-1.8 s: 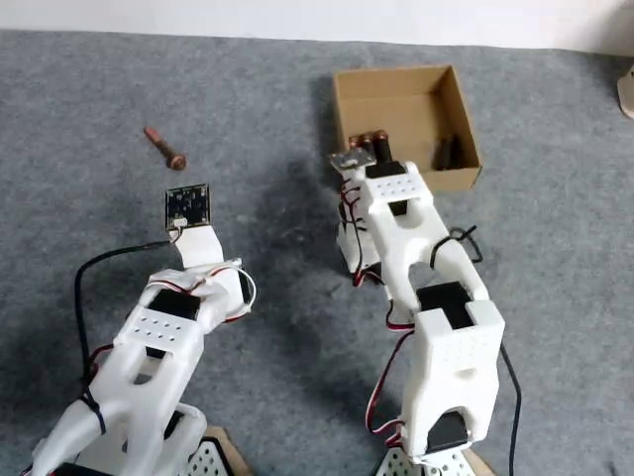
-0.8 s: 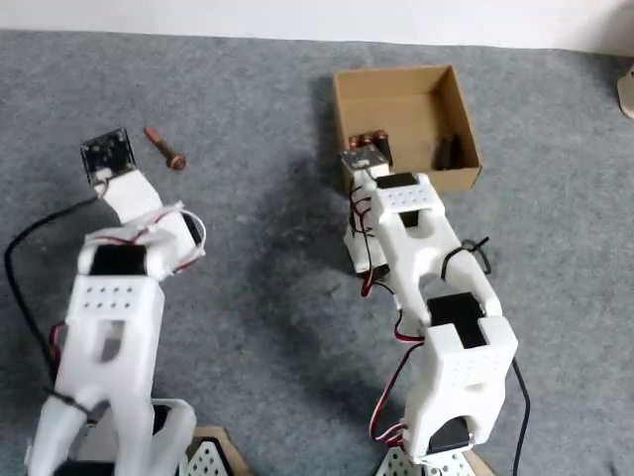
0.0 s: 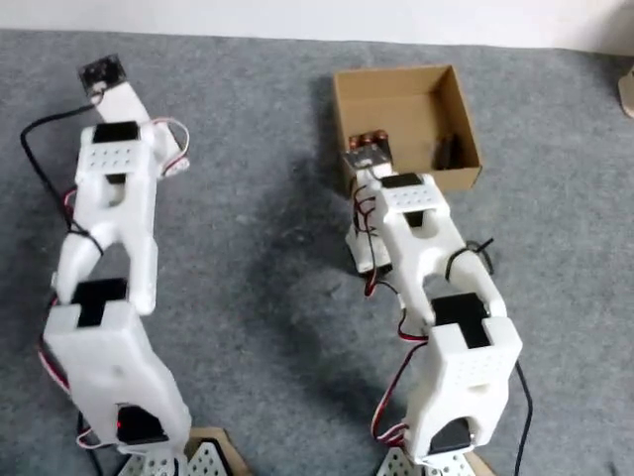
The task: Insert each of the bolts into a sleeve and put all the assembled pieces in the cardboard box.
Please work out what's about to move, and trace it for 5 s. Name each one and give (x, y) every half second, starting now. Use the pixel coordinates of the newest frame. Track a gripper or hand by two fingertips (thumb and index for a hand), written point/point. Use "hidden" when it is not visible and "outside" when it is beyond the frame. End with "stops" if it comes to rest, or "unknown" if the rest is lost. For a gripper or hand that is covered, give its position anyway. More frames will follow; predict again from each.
copper bolt: hidden hidden (161, 153) (157, 168) (147, 179) (174, 200) stops
left gripper: (151, 163)/(162, 158) (153, 161)/(165, 155) (155, 159)/(167, 153) (153, 171)/(165, 165) (147, 185)/(152, 173) (176, 207)/(166, 195) (158, 188)/(148, 175) (111, 176)/(115, 159) (113, 187)/(140, 179) (141, 194)/(182, 211) (166, 189)/(203, 204)

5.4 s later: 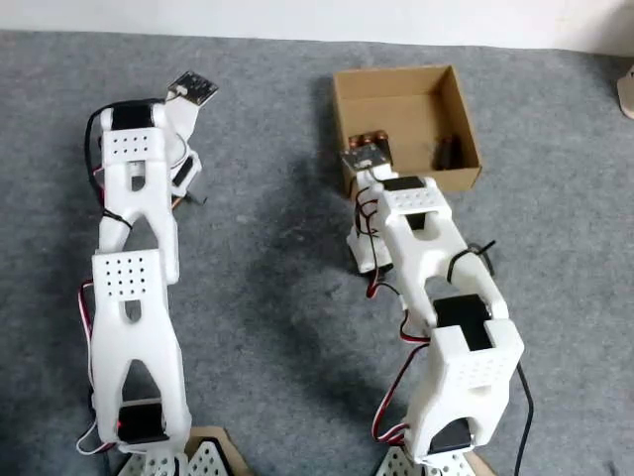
copper bolt: (174, 200) (173, 202) (175, 169) (222, 148) (262, 134) (271, 145) (276, 164) (291, 167) (307, 170) (318, 186) (347, 219)
black sleeve: hidden hidden hidden hidden (378, 230) (374, 228) (370, 229) (352, 234) (335, 239) (338, 238) (355, 239)
left gripper: (167, 192)/(203, 204) (169, 195)/(181, 202) (168, 164)/(181, 163) (214, 138)/(226, 135) (251, 121)/(265, 117) (260, 127)/(275, 124) (266, 146)/(280, 142) (279, 150)/(293, 143) (291, 154)/(306, 144) (304, 169)/(318, 159) (333, 198)/(349, 197)
right gripper: (379, 268)/(367, 273) (380, 266)/(368, 271) (389, 268)/(375, 272) (387, 240)/(371, 244) (385, 221)/(366, 226) (381, 218)/(361, 224) (377, 219)/(357, 225) (360, 223)/(339, 231) (343, 227)/(322, 236) (346, 226)/(325, 235) (363, 227)/(343, 234)

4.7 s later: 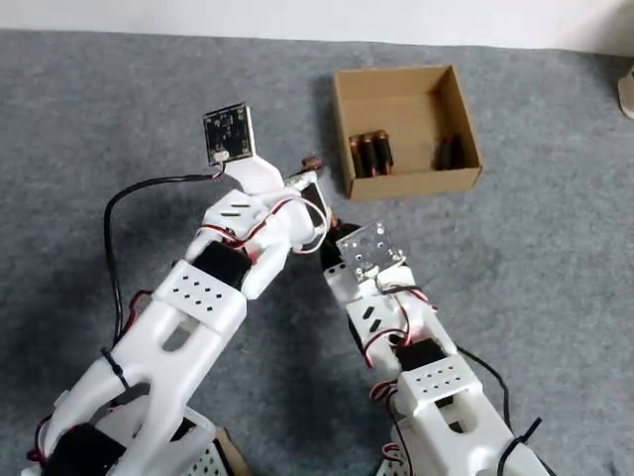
copper bolt: (323, 192) (364, 236) (391, 241) (410, 229) (411, 177) (406, 137) hidden hidden hidden hidden hidden
black sleeve: (340, 238) (366, 239) (392, 243) (410, 230) (411, 178) (406, 138) hidden (423, 158) hidden hidden hidden
left gripper: (309, 176)/(323, 166) (349, 213)/(367, 217) (321, 205)/(372, 213) (265, 213)/(298, 214) (225, 213)/(234, 210) (221, 214)/(229, 212) (221, 215)/(229, 213) (221, 214)/(229, 212) (195, 257)/(203, 255) (162, 310)/(171, 309) (163, 320)/(172, 320)
right gripper: (347, 226)/(327, 235) (373, 227)/(354, 233) (400, 227)/(379, 230) (418, 213)/(397, 215) (421, 170)/(400, 172) (415, 138)/(398, 140) (427, 151)/(411, 152) (440, 137)/(422, 137) (438, 163)/(420, 165) (432, 201)/(414, 205) (436, 191)/(418, 194)
human hand: outside outside outside outside outside (572, 473)/(577, 446) (563, 469)/(580, 432) outside outside outside outside

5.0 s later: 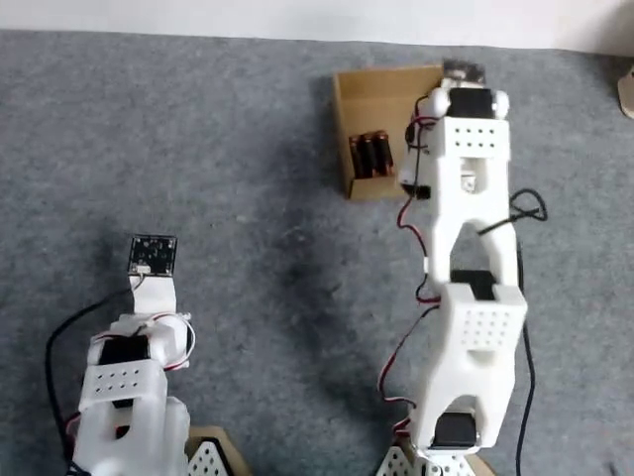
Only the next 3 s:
left gripper: (163, 320)/(172, 320) (164, 323)/(173, 323) (161, 327)/(170, 327) (157, 330)/(165, 330) (152, 337)/(161, 337) stops
right gripper: (436, 191)/(418, 194) (445, 243)/(430, 243) (447, 294)/(433, 292) (440, 327)/(425, 325) (440, 299)/(426, 296) (437, 313)/(423, 310) (434, 334)/(420, 331)

